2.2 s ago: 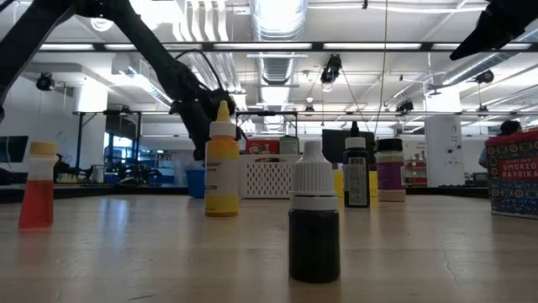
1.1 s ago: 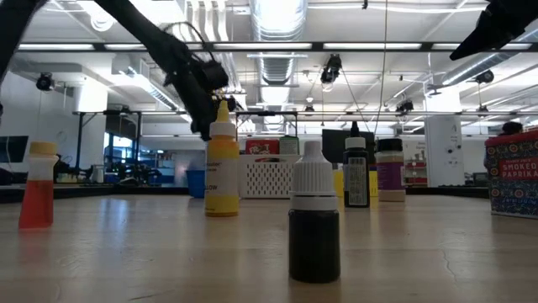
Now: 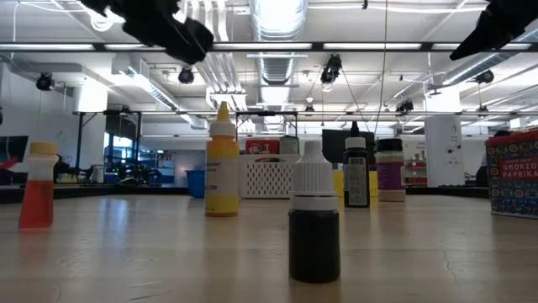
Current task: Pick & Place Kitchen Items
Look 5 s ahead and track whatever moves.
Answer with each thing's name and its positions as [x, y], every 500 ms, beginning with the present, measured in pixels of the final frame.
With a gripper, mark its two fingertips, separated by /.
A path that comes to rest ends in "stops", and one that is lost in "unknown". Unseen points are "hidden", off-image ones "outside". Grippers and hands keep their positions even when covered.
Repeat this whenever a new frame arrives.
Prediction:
small dark bottle with white cap: hidden hidden hidden hidden hidden hidden hidden hidden [160, 47] [199, 64] [210, 104]
robot's left gripper: [202, 57]/[186, 48] [86, 3]/outside [45, 78]/outside outside outside outside outside outside [116, 37]/[89, 29] [210, 51]/[207, 49] [212, 101]/[214, 100]

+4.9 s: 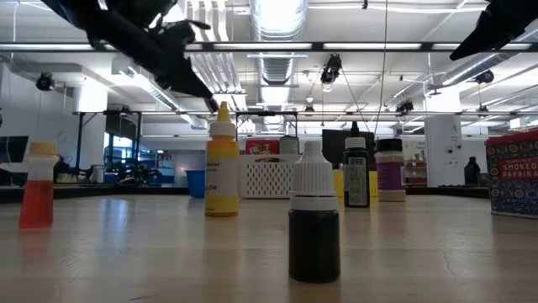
small dark bottle with white cap: [209, 100] [212, 120] hidden hidden hidden hidden hidden hidden hidden hidden hidden
robot's left gripper: [211, 98]/[212, 96] [218, 123]/[220, 123] [216, 154]/[218, 154] [219, 173]/[221, 174] [218, 182]/[221, 183] [220, 183]/[223, 184] [216, 172]/[222, 173] [211, 119]/[211, 113] [159, 40]/[134, 26] [70, 28]/[15, 5] [76, 83]/[33, 67]

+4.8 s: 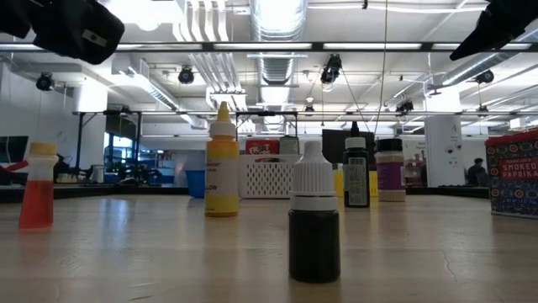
red liquid bottle with yellow cap: [39, 186] [39, 186] [39, 186] [42, 186] [47, 186] [48, 186] [58, 181] [102, 154] [160, 131] [197, 139] hidden
robot's left gripper: [79, 54]/[30, 32] [68, 114]/[35, 104] [57, 137]/[29, 129] [64, 160]/[33, 156] [64, 163]/[31, 159] [70, 161]/[36, 155] [65, 168]/[46, 166] [83, 148]/[69, 146] [166, 118]/[164, 118] [198, 130]/[202, 129] [208, 152]/[212, 153]

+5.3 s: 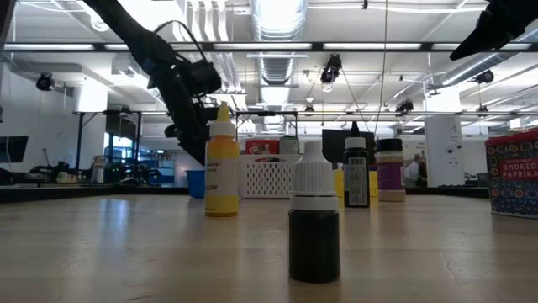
robot's left gripper: [205, 165]/[208, 166] [206, 176]/[210, 178] [205, 178]/[210, 180] [203, 168]/[211, 170] [210, 125]/[215, 121] [210, 86]/[203, 76] [197, 85]/[183, 71] [182, 88]/[159, 72] [188, 107]/[174, 102] [196, 100]/[185, 93] [202, 93]/[192, 85]

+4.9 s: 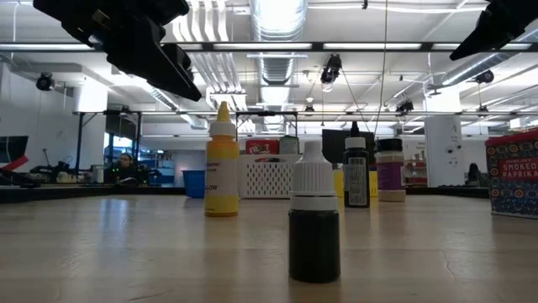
robot's left gripper: [199, 97]/[188, 90] [207, 86]/[198, 76] [207, 87]/[198, 77] [208, 85]/[199, 76] [194, 75]/[183, 65] [185, 64]/[173, 54] stops
robot's right gripper: [450, 60]/[450, 60] [450, 60]/[450, 60] [448, 58]/[448, 58] [422, 39]/[422, 39] outside outside outside [444, 168]/[399, 178] [380, 285]/[354, 264] [357, 273]/[338, 261] [341, 266]/[323, 254]

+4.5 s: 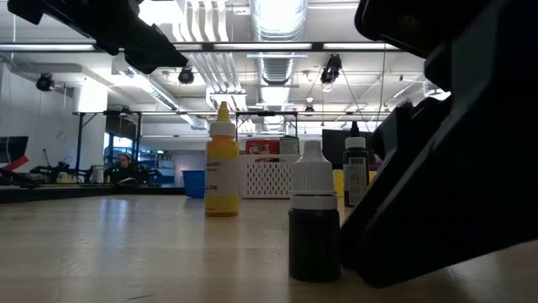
dark dropper bottle with white cap: [314, 215] [312, 215] [311, 215] [311, 215] [311, 215] [311, 215] [310, 195] [308, 145] [305, 96] [303, 66] hidden
robot's left gripper: [186, 63]/[175, 51] [186, 63]/[175, 51] [186, 63]/[175, 51] [186, 63]/[175, 51] [181, 72]/[170, 60] [180, 74]/[169, 63] [179, 75]/[168, 64] [179, 76]/[168, 64] [173, 61]/[158, 40] [195, 47]/[172, 24] [253, 10]/outside
robot's right gripper: [357, 273]/[338, 261] [341, 266]/[323, 254] [320, 256]/[312, 248] [271, 293]/[274, 277] outside/[299, 295] outside outside outside [338, 223]/[329, 223] [290, 50]/[285, 64] [265, 34]/[263, 43]

